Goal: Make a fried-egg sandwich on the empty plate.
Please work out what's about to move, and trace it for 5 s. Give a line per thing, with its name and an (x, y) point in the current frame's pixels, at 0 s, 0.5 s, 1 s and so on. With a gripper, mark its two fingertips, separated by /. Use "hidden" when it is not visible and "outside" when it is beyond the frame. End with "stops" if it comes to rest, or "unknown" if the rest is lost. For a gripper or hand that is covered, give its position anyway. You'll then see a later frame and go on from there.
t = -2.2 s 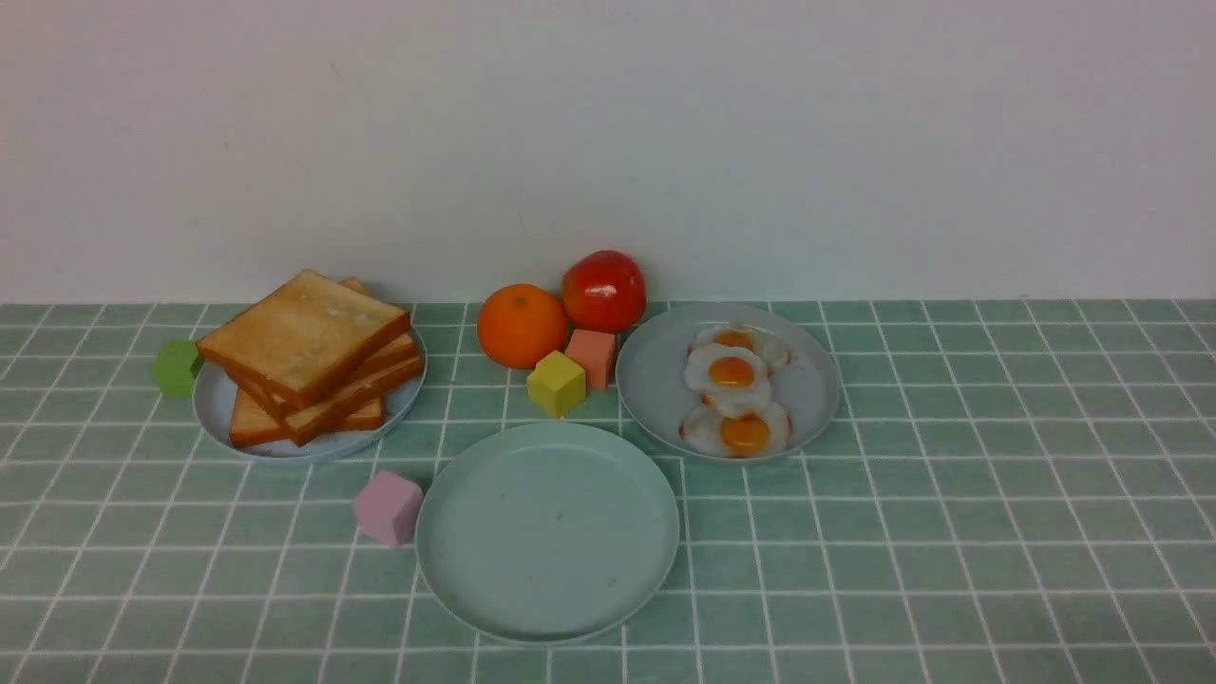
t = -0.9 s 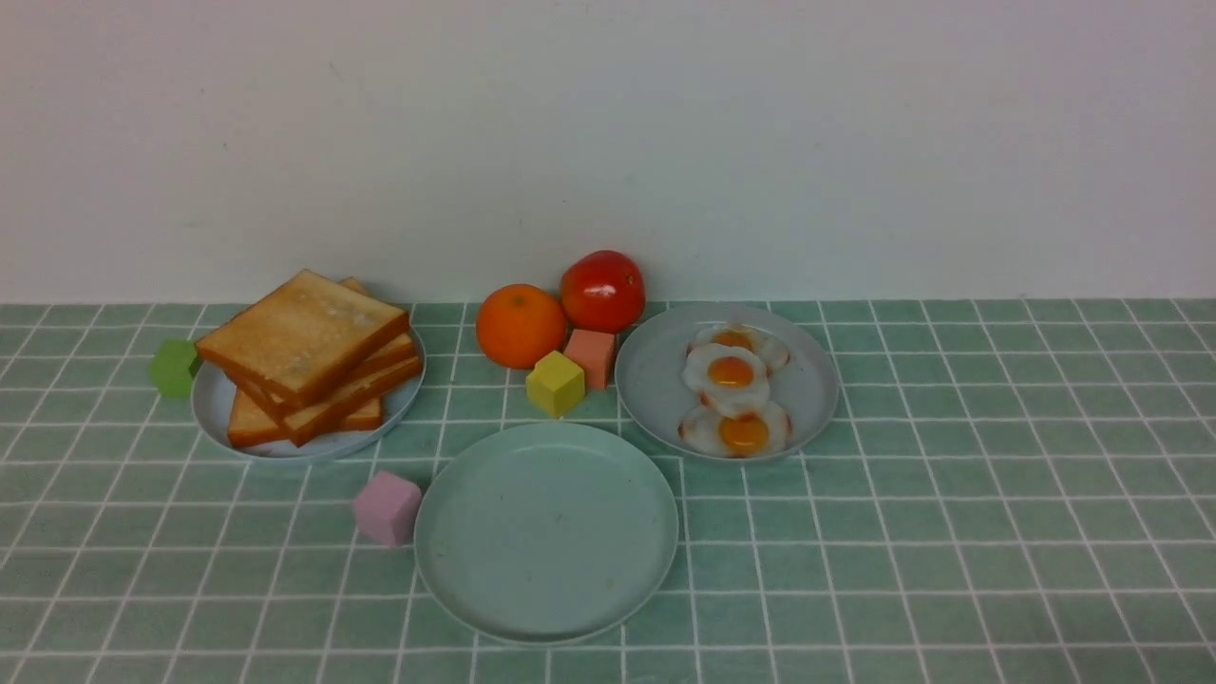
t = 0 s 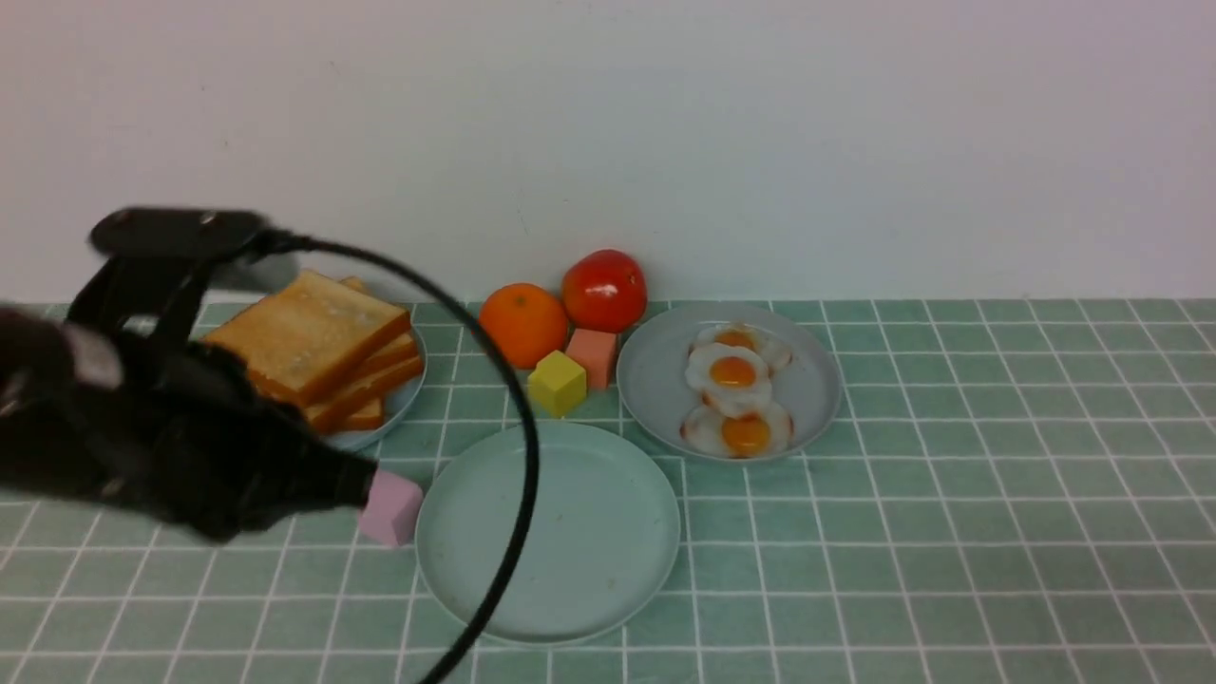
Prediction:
toast slice: (304, 336) (304, 336) (304, 336) (304, 338) (333, 319) (448, 376) (556, 518) (552, 536) stops
robot's left gripper: (331, 495)/(331, 495) (373, 354)/(373, 354) (319, 326)/(346, 340) (316, 348)/(356, 374) (315, 318)/(334, 329) (512, 477)/(526, 497) (565, 527)/(576, 547) (552, 507)/(601, 580) (513, 357)/(513, 357) (351, 439)/(351, 439) (353, 444)/(353, 444)
robot's right gripper: outside outside outside outside outside outside outside (1206, 527)/outside (911, 407)/(965, 403) (766, 372)/(803, 385) (750, 364)/(786, 378)

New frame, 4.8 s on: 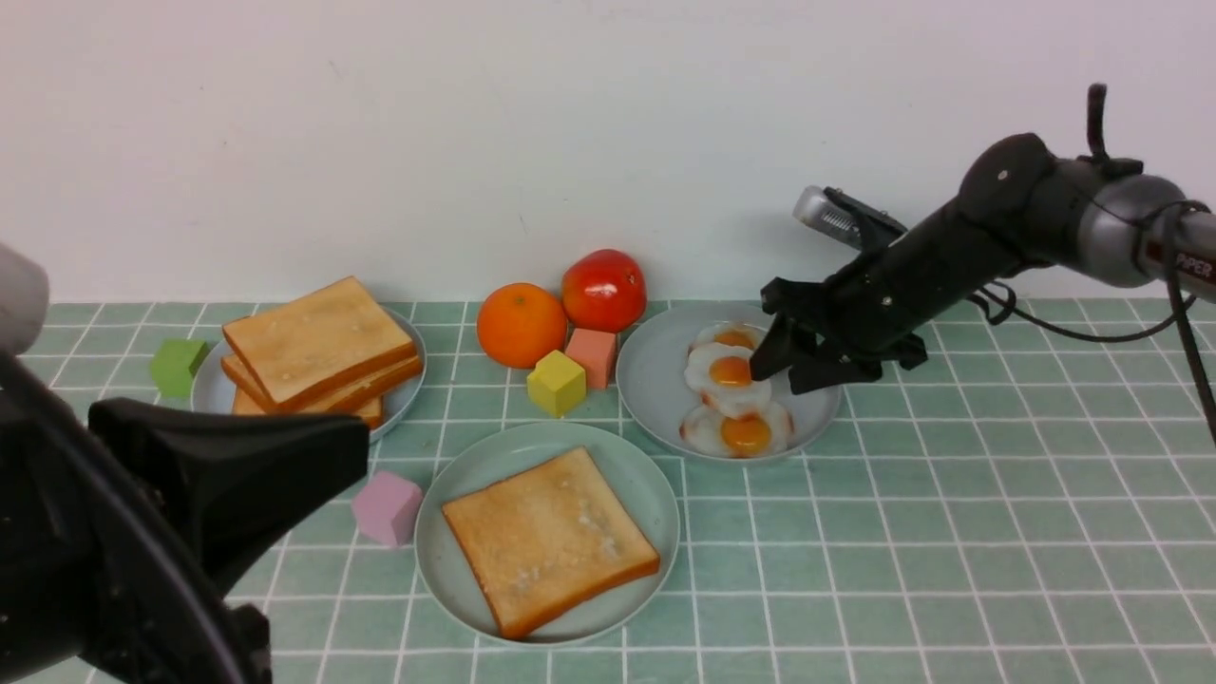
fried egg: (728, 374) (728, 374) (720, 374) (718, 308) (592, 431) (543, 502) (543, 517) stops
toast slice: (319, 346) (319, 346) (319, 346) (319, 346) (319, 346) (319, 346) (319, 346) (319, 346) (320, 346) (328, 339) (389, 351)
robot's left gripper: (353, 445)/(353, 445) (354, 444)/(354, 444) (354, 445)/(354, 445) (315, 506)/(315, 506) (215, 470)/(215, 470) (213, 469)/(214, 469) (285, 531)/(285, 531) (305, 384)/(305, 384) (279, 365)/(314, 394) (289, 381)/(304, 397) (365, 342)/(374, 350)
robot's right gripper: (754, 369)/(791, 382) (737, 374)/(771, 391) (742, 381)/(758, 389) (750, 296)/(758, 299) (582, 475)/(591, 475) (567, 496)/(590, 498) (701, 384)/(736, 375) (972, 359)/(975, 357) (1074, 428)/(1081, 423) (1060, 449)/(1069, 443) (1073, 450)/(1086, 442)

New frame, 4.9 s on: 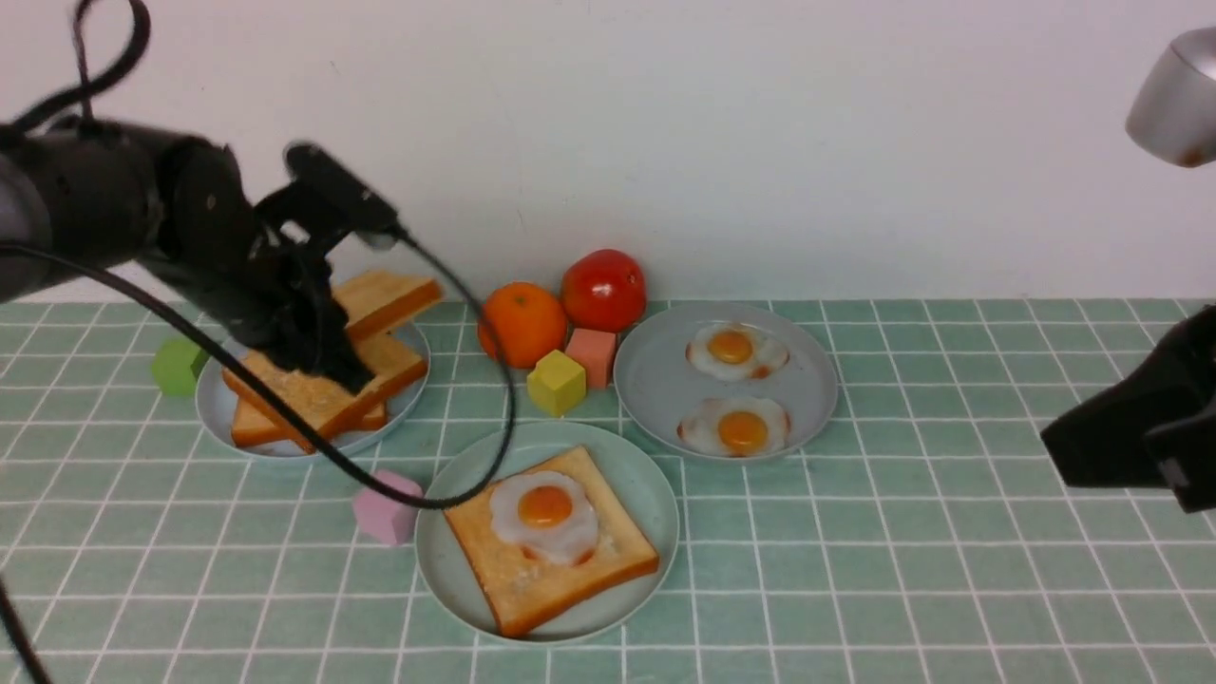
toast slice: (350, 313) (547, 502) (547, 502) (551, 511) stops
robot's left gripper: (321, 349)/(330, 357) (510, 552)/(517, 564) (524, 565)/(531, 576) (512, 544)/(548, 595) (475, 428)/(486, 435) (135, 663)/(135, 663) outside outside stops
robot's right gripper: (1059, 453)/(1071, 446) (1132, 446)/(1145, 437) (1123, 459)/(1138, 448) (1123, 462)/(1139, 450) outside outside outside outside outside outside outside

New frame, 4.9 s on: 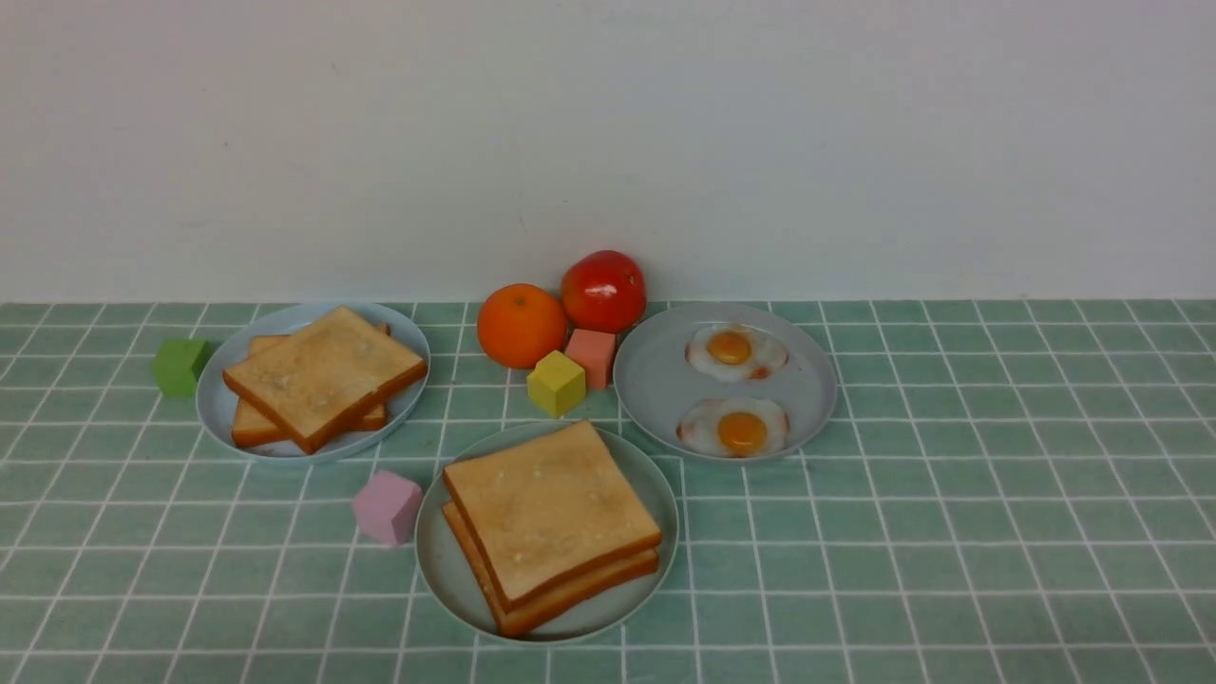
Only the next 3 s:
robot's left gripper: outside outside (51, 665)/(51, 665) outside stops

